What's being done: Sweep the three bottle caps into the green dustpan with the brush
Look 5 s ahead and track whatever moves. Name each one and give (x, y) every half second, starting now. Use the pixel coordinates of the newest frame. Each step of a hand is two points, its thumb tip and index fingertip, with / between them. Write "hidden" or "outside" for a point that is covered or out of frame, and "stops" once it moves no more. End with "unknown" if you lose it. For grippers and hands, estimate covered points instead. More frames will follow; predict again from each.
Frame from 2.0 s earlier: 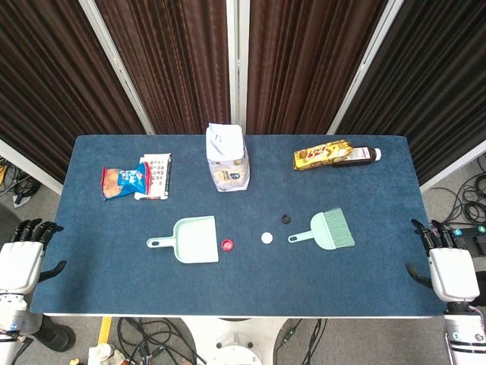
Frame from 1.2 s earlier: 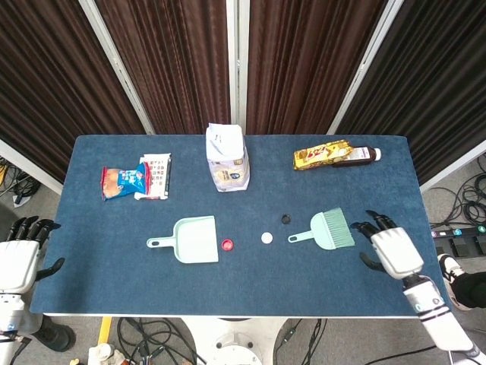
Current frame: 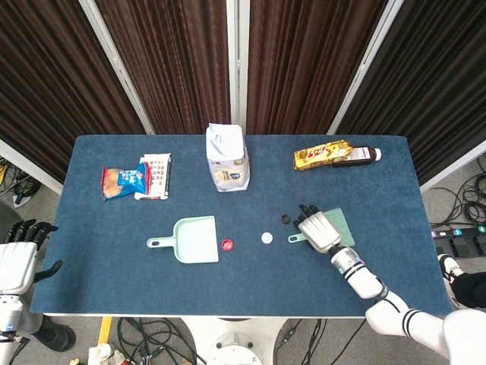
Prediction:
green hand brush: (326, 230) (325, 229) (329, 224) (341, 212) (354, 201) (360, 201) (362, 203) (363, 205) (364, 206) (362, 208) (325, 217)
green dustpan: (189, 240) (189, 240) (189, 240) (189, 240) (192, 239) (197, 237) (200, 236) (200, 236) (200, 236) (200, 236) (191, 236)
left robot hand: (61, 262)/(57, 228) (62, 262)/(59, 228) (71, 257)/(70, 225) (94, 247)/(96, 219) (129, 243)/(136, 218) (152, 248)/(161, 224) (159, 251)/(168, 228) (169, 252)/(174, 231) (172, 252)/(177, 232) (172, 250)/(176, 230) (159, 246)/(169, 227)
right robot hand: (307, 242)/(295, 223) (304, 241)/(293, 226) (307, 237)/(297, 221) (318, 223)/(309, 208) (331, 211)/(323, 194) (336, 209)/(329, 192) (338, 211)/(331, 194) (340, 213)/(334, 195) (341, 214)/(335, 195) (339, 215)/(333, 198) (312, 221)/(305, 205)

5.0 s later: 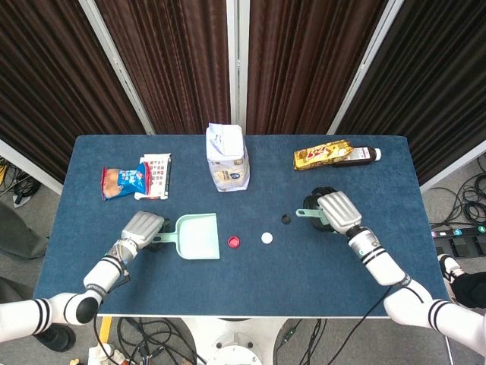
green hand brush: (325, 217) (285, 220) (256, 225) (232, 232) (229, 231) (228, 239) (216, 242) (224, 245) (211, 249) (206, 249) (255, 229)
green dustpan: (191, 236) (192, 236) (196, 238) (199, 240) (202, 242) (206, 243) (203, 245) (201, 244) (206, 246) (207, 246) (204, 243)
red bottle cap: (234, 242) (234, 242) (234, 242) hidden (229, 247) hidden (218, 256) (216, 255) hidden hidden (206, 258)
white bottle cap: (267, 238) (267, 238) (263, 239) (246, 246) (238, 250) hidden hidden hidden hidden hidden (217, 258)
black bottle cap: (286, 219) hidden hidden hidden hidden hidden hidden hidden hidden hidden (214, 245)
left robot hand: (159, 246)/(169, 227) (162, 244)/(171, 226) (166, 244)/(175, 227) (170, 246)/(178, 229) (172, 247)/(181, 230) (176, 249)/(185, 232) (173, 246)/(184, 230) (172, 245)/(182, 229) (176, 246)/(188, 231) (178, 246)/(190, 230) (172, 245)/(186, 223)
right robot hand: (312, 221)/(305, 205) (274, 223)/(267, 207) (247, 229)/(240, 215) (222, 236)/(216, 223) (219, 236)/(212, 223) (217, 243)/(212, 230) (207, 246)/(200, 233) (214, 249)/(208, 237) (204, 254)/(197, 241) (198, 255)/(191, 241) (248, 234)/(238, 220)

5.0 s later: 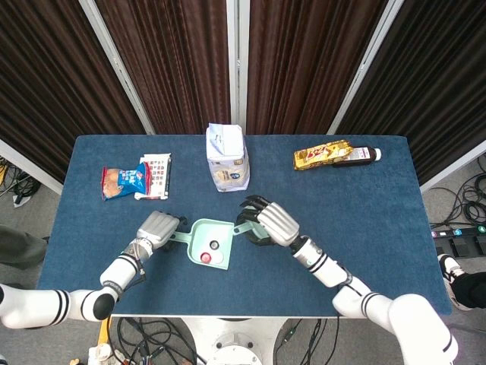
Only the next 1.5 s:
green hand brush: (255, 229) (311, 221) stops
left robot hand: (172, 245)/(186, 223) (163, 236)/(174, 205) (105, 224)/(105, 191) (56, 255)/(49, 220)
right robot hand: (248, 234)/(238, 220) (294, 235)/(280, 221) (347, 227)/(335, 191) (420, 249)/(430, 207)

